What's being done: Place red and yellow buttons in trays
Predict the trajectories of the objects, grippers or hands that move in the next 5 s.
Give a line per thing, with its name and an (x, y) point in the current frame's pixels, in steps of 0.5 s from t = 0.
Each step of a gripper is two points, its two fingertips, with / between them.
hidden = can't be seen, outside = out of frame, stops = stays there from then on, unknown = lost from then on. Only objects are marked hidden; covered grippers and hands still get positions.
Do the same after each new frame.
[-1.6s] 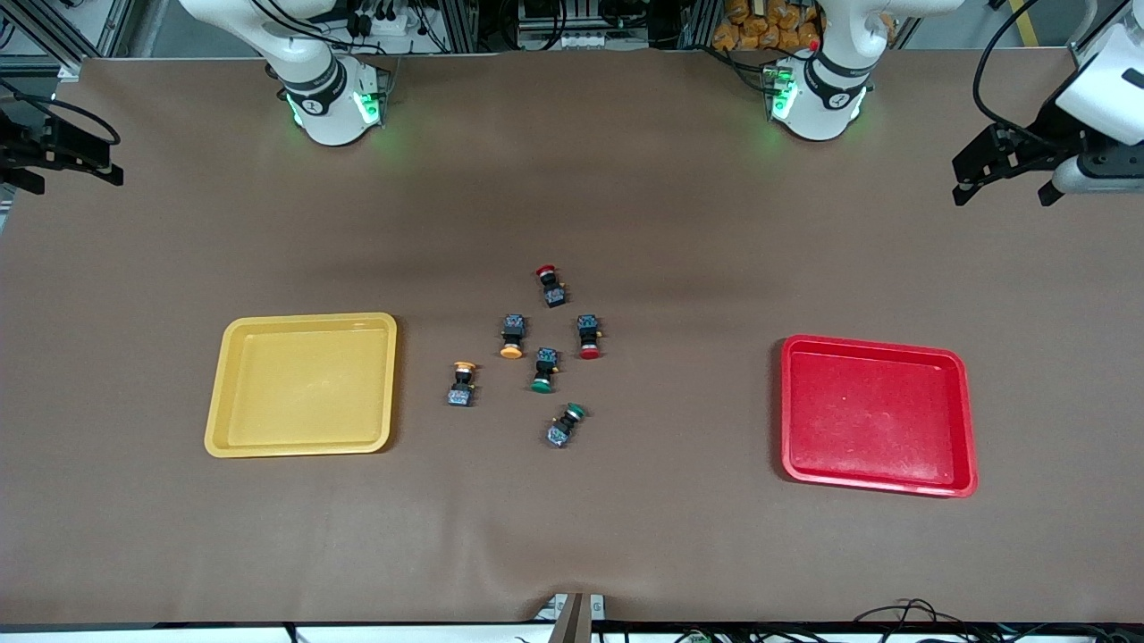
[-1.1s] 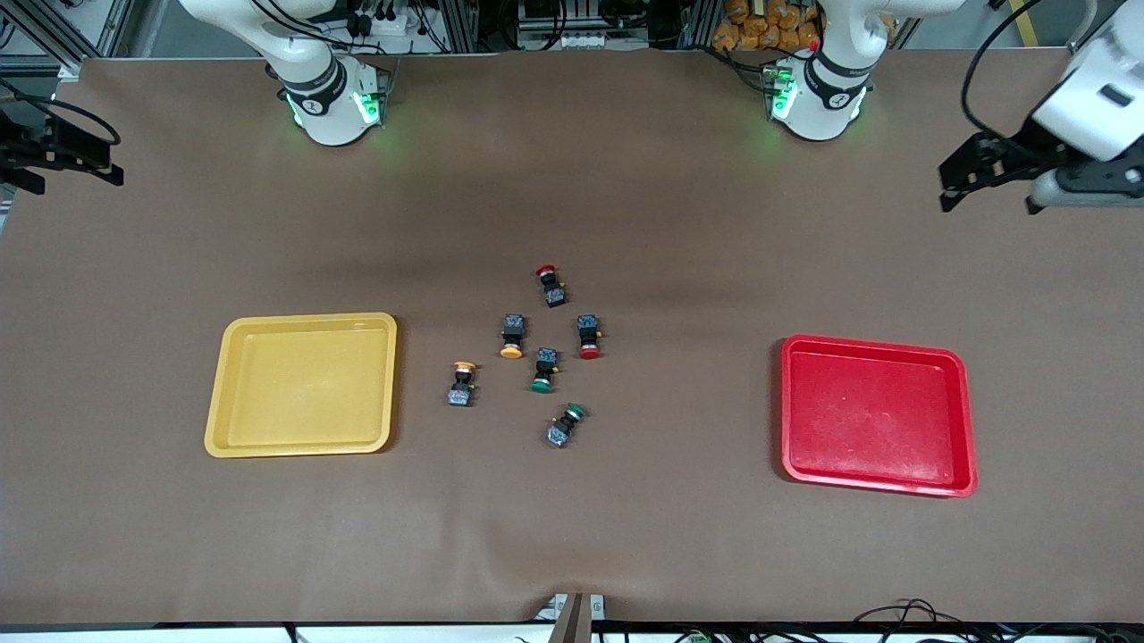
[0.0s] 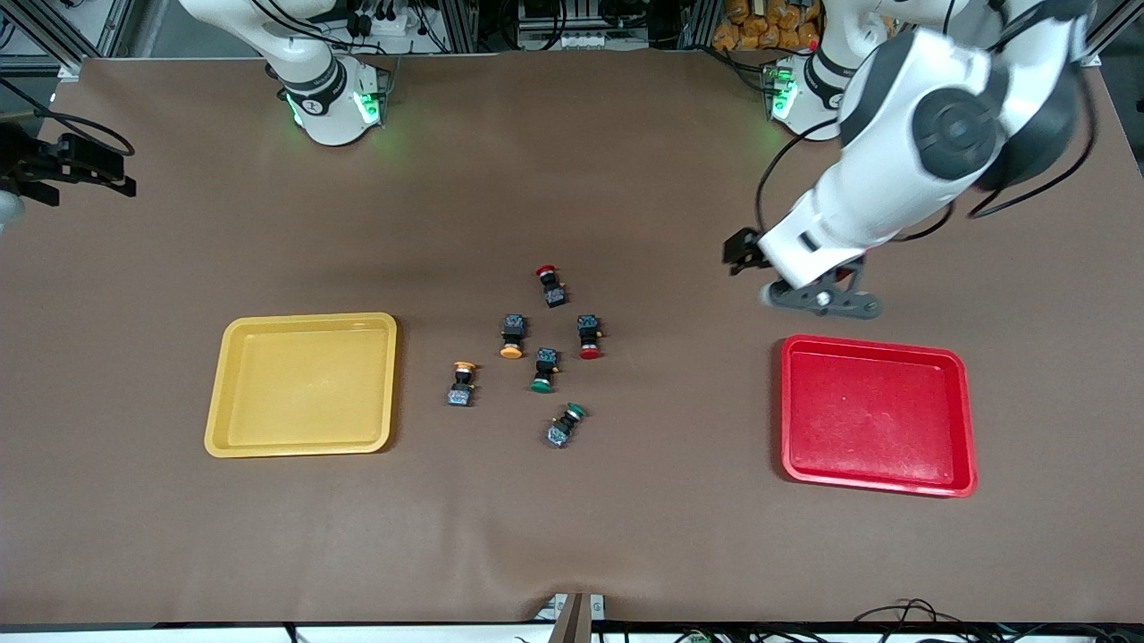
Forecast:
red push button: (588, 336) (588, 336) (588, 336) (588, 336) hidden hidden (588, 338) hidden hidden (753, 395) (813, 402)
yellow push button: (461, 384) (461, 384) (461, 384) (461, 384) (461, 384) (461, 384) (461, 384) (461, 384) (462, 384) (472, 382) (436, 377)
robot's left gripper: (734, 271)/(795, 280) (660, 303)/(718, 306) (616, 342)/(668, 336) (568, 346)/(614, 338) (563, 345)/(608, 340) (556, 334)/(600, 330) (566, 333)/(587, 332) (582, 347)/(603, 346) (656, 377)/(679, 378) (748, 401)/(771, 403) (813, 405)/(835, 410)
robot's right gripper: (64, 199)/(135, 190) (84, 217)/(153, 206) (161, 261)/(228, 251) (250, 307)/(313, 302) (318, 348)/(375, 345) (381, 375)/(433, 376) (409, 385)/(457, 386) (430, 390)/(477, 390) (437, 395)/(482, 395) (451, 396)/(472, 397) (412, 388)/(433, 387)

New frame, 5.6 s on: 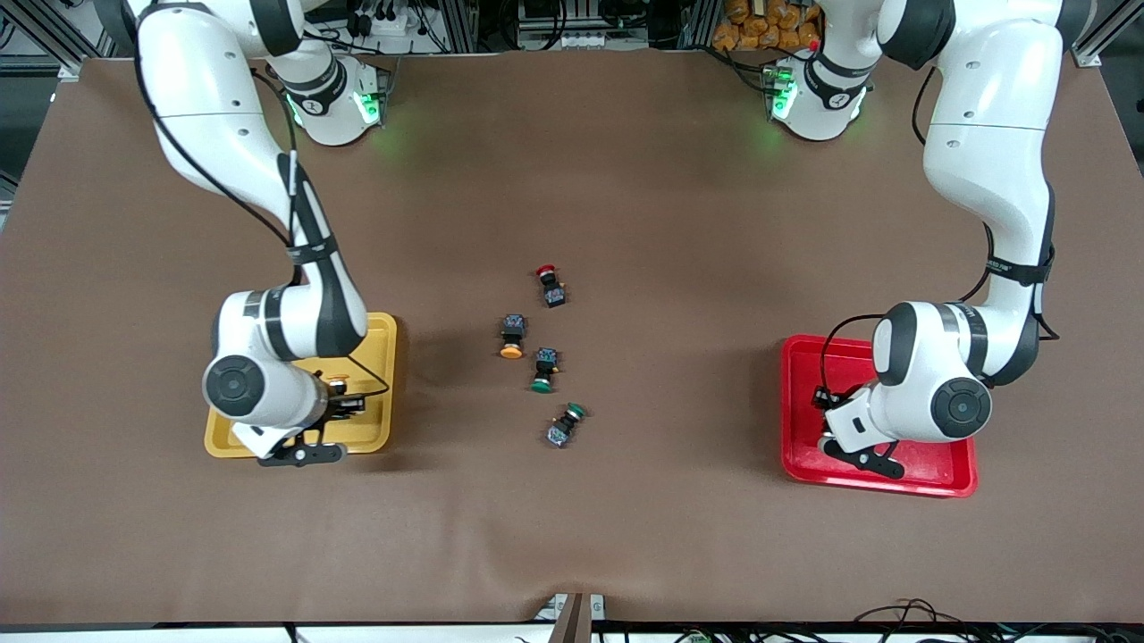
red push button: (551, 284) (551, 284) (551, 284) (551, 284) (551, 284) hidden hidden hidden hidden hidden (736, 375)
robot's left gripper: (819, 405)/(842, 413) (794, 403)/(830, 416) (704, 376)/(747, 389) (603, 328)/(649, 323) (551, 291)/(593, 277) (532, 283)/(571, 267) (533, 280)/(562, 269) (538, 280)/(553, 275) (576, 305)/(593, 300) (643, 344)/(661, 341) (740, 386)/(759, 387)
robot's right gripper: (331, 411)/(352, 410) (334, 412)/(356, 411) (341, 408)/(362, 406) (327, 404)/(371, 400) (301, 377)/(352, 369) (341, 362)/(393, 356) (363, 356)/(414, 352) (365, 359)/(417, 355) (402, 358)/(452, 359) (447, 349)/(495, 353) (474, 341)/(521, 342)

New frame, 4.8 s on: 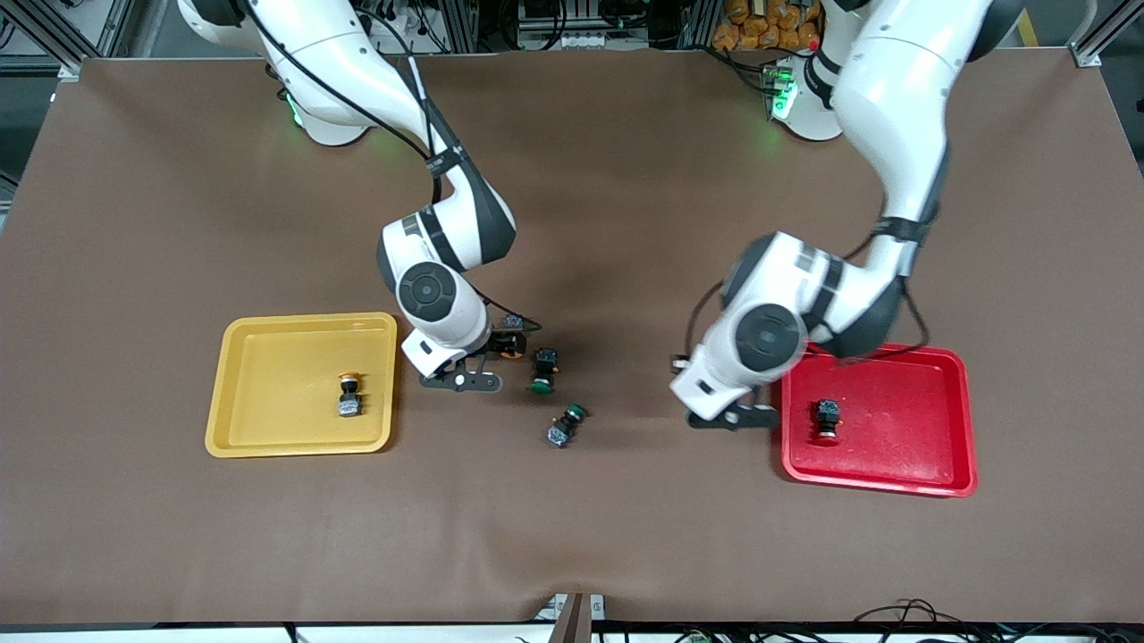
red push button: (683, 361) (800, 392) (825, 405) (850, 419) (869, 429) stops
yellow push button: (513, 336) (512, 336) (486, 344) (459, 352) (416, 361) (333, 375) (291, 383) stops
robot's left gripper: (697, 371)/(716, 370) (804, 401)/(823, 403) (848, 410)/(866, 414) (858, 414)/(874, 420) (865, 418)/(881, 424) (857, 415)/(889, 427) (861, 421)/(908, 440) (890, 399)/(950, 421) (948, 347)/(1016, 359) (968, 293)/(1040, 297) (989, 259)/(1069, 262)
robot's right gripper: (463, 348)/(511, 350) (483, 338)/(529, 337) (497, 341)/(525, 340) (490, 345)/(509, 345) (403, 367)/(424, 368) (321, 383)/(342, 381) (275, 391)/(297, 388) (289, 391)/(310, 388) (279, 392)/(317, 386) (248, 372)/(299, 363) (183, 289)/(246, 282)

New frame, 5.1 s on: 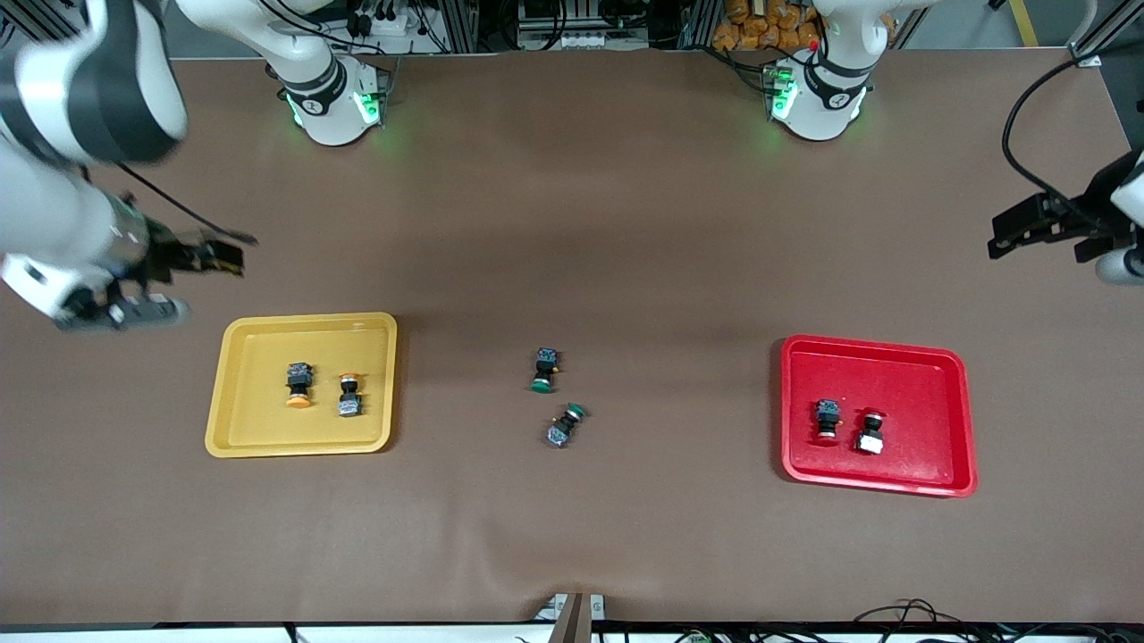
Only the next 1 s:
robot's right gripper: (174, 277)/(239, 270) (116, 213)/(188, 206) (121, 218)/(193, 210)

